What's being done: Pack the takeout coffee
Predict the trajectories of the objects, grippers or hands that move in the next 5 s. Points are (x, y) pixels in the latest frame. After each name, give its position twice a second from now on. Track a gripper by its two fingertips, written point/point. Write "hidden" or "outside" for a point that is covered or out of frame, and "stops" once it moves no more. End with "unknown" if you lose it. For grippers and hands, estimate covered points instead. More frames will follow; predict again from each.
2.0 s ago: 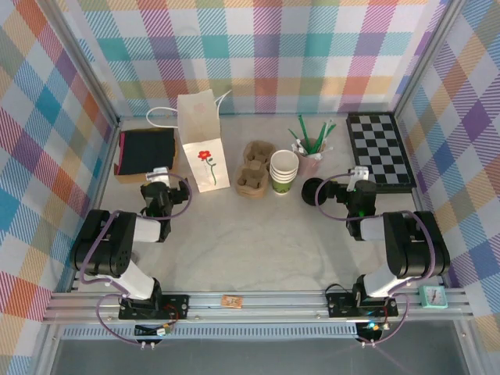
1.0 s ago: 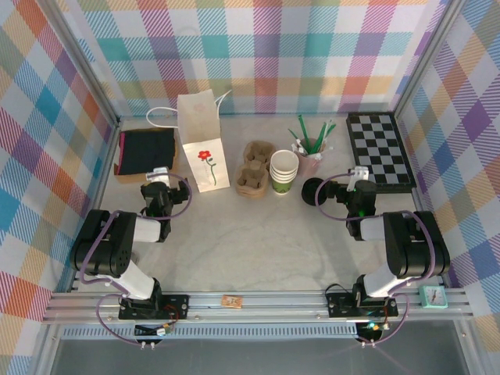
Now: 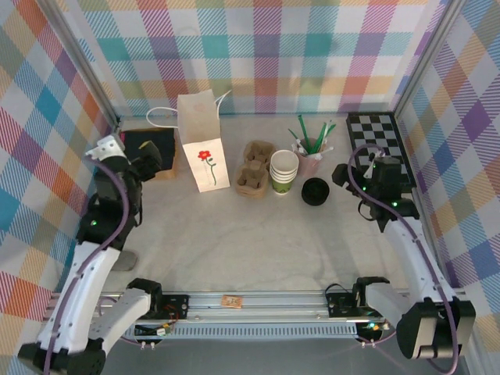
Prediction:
green paper cup: (284, 167) (284, 167) (284, 167) (284, 167) (283, 168) (282, 168) (281, 164) (280, 159) (283, 144) (287, 142) (284, 199)
robot's left gripper: (119, 159)/(147, 146) (221, 196)/(247, 201) (222, 222)/(245, 221) (218, 224)/(240, 221) (211, 223)/(231, 218) (209, 224)/(229, 218) (208, 224)/(228, 218) (207, 226)/(227, 220) (206, 218)/(227, 214) (208, 213)/(228, 209) (213, 213)/(233, 209)
robot's right gripper: (339, 171)/(361, 182) (316, 175)/(333, 181) (301, 172)/(314, 177) (294, 165)/(306, 169) (291, 165)/(301, 168) (293, 165)/(297, 166) (295, 166)/(295, 166) (294, 156)/(294, 156) (299, 144)/(299, 144) (305, 141)/(305, 141) (299, 202)/(300, 202)

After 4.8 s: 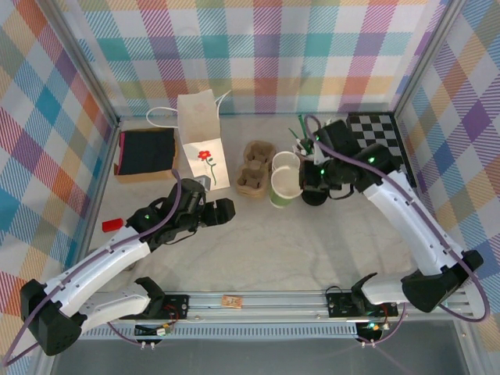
green paper cup: (286, 186) (280, 220) stops
robot's right gripper: (302, 181)/(303, 181) (295, 213)/(296, 213) (294, 214)/(296, 214) (293, 216)/(302, 216) (297, 195)/(317, 196) (306, 191)/(322, 190) (302, 193)/(314, 190) (302, 192)/(312, 189) (304, 192)/(314, 189) (307, 200)/(317, 197) (306, 196)/(315, 193)

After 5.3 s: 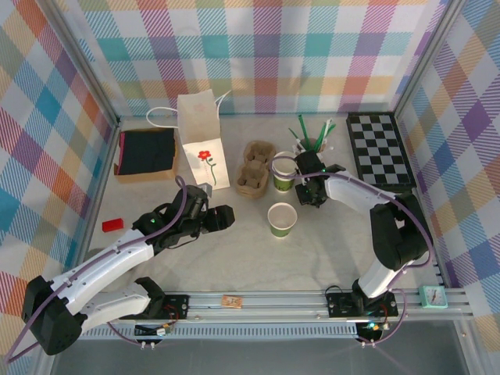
black cup lid: (316, 190) (316, 190) (316, 190) (316, 190) (316, 190) (314, 189) (317, 183) (312, 183) (299, 190) (293, 192) (291, 192)
robot's left gripper: (213, 218)/(231, 215) (213, 219)/(231, 216) (213, 219)/(231, 216) (216, 220)/(233, 216) (216, 220)/(233, 216) (216, 220)/(233, 216) (216, 219)/(233, 216) (247, 190)/(266, 192) (268, 195)/(285, 199) (272, 191)/(288, 194) (274, 191)/(285, 193)
robot's right gripper: (304, 197)/(314, 193) (304, 196)/(313, 193) (312, 189)/(325, 187) (327, 190)/(338, 193) (323, 189)/(332, 192) (325, 190)/(328, 191) (328, 184)/(330, 185) (325, 185)/(328, 186) (311, 191)/(314, 191) (305, 191)/(308, 191) (299, 192)/(302, 192)

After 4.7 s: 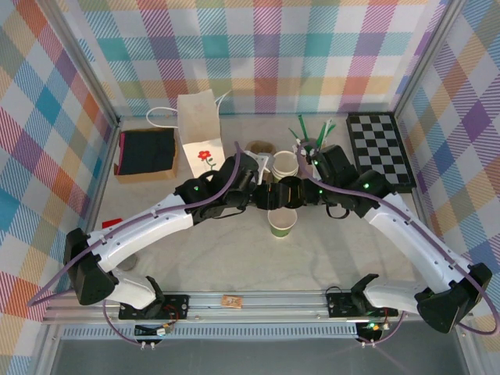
black cup lid: (291, 192) (290, 193) (289, 194) (286, 196) (275, 189) (261, 175) (270, 172) (281, 173) (287, 171) (292, 168) (292, 167)
robot's left gripper: (272, 191)/(288, 194) (275, 191)/(282, 193) (276, 192)/(281, 192) (276, 192)/(278, 193) (263, 186)/(265, 186) (242, 172)/(243, 173) (260, 174)/(262, 175) (266, 168)/(267, 169) (272, 164)/(272, 165) (278, 162)/(278, 163) (278, 161)/(278, 161)
robot's right gripper: (303, 191)/(306, 191) (300, 191)/(303, 191) (302, 190)/(305, 190) (297, 190)/(306, 188) (295, 186)/(313, 185) (299, 160)/(308, 171) (289, 154)/(292, 172) (293, 171)/(296, 191) (298, 165)/(296, 187) (303, 159)/(297, 183) (299, 161)/(295, 176)

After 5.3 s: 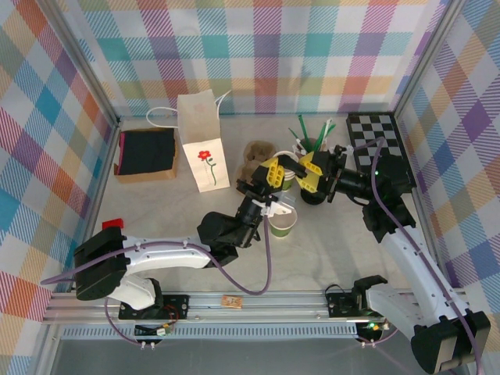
robot's left gripper: (278, 161)/(279, 161) (278, 166)/(279, 166) (278, 172)/(280, 174) (277, 173)/(285, 178) (274, 177)/(287, 188) (218, 158)/(242, 172) (257, 173)/(261, 172) (271, 163)/(262, 159) (260, 159)/(252, 155) (266, 164)/(259, 160) (269, 164)/(267, 162)
robot's right gripper: (299, 162)/(296, 174) (300, 160)/(298, 169) (302, 156)/(300, 162) (303, 157)/(302, 161) (304, 156)/(303, 158) (309, 145)/(309, 147) (304, 160)/(304, 161) (293, 158)/(292, 160) (291, 153)/(290, 154) (282, 153)/(281, 154) (280, 156)/(279, 157)

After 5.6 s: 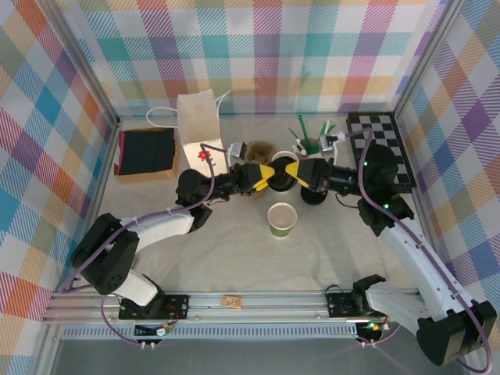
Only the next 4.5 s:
black cup lid: (282, 173) (282, 187) (282, 200) (282, 206) (282, 210) (281, 214) stops
robot's left gripper: (276, 174)/(274, 172) (276, 185)/(275, 182) (276, 198)/(276, 195) (275, 206)/(276, 202) (274, 209)/(275, 206) (273, 212)/(275, 209) (273, 211)/(276, 207) stops
robot's right gripper: (286, 170)/(286, 171) (287, 183)/(288, 185) (287, 199)/(289, 201) (287, 208)/(290, 210) (288, 213)/(291, 216) (289, 215)/(292, 218) (290, 214)/(294, 217) (291, 214)/(296, 217) stops

